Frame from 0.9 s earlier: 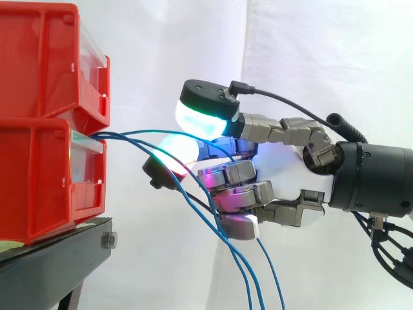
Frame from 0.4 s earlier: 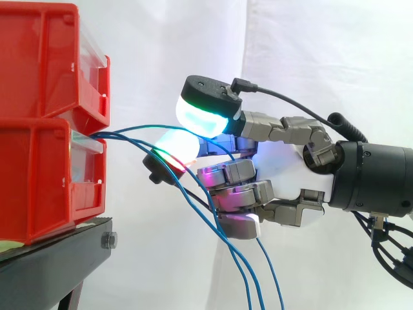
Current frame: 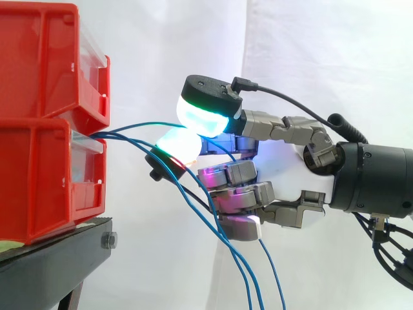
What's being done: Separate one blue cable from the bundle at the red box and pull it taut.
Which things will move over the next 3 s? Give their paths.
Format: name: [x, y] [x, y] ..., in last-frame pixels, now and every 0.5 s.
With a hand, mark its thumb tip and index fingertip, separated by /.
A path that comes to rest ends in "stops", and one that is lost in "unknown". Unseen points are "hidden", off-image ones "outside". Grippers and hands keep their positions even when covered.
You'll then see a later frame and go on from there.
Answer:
blue cable: [231, 156] [237, 171] [260, 168] [283, 165] [277, 177] [271, 189] [266, 201]
five-fingered robot hand: [188, 116]/[176, 147] [193, 132]/[185, 165] [244, 142]/[238, 177] [294, 152]/[291, 189] [304, 169]/[301, 206] [314, 185]/[311, 223] [325, 201]/[321, 240]

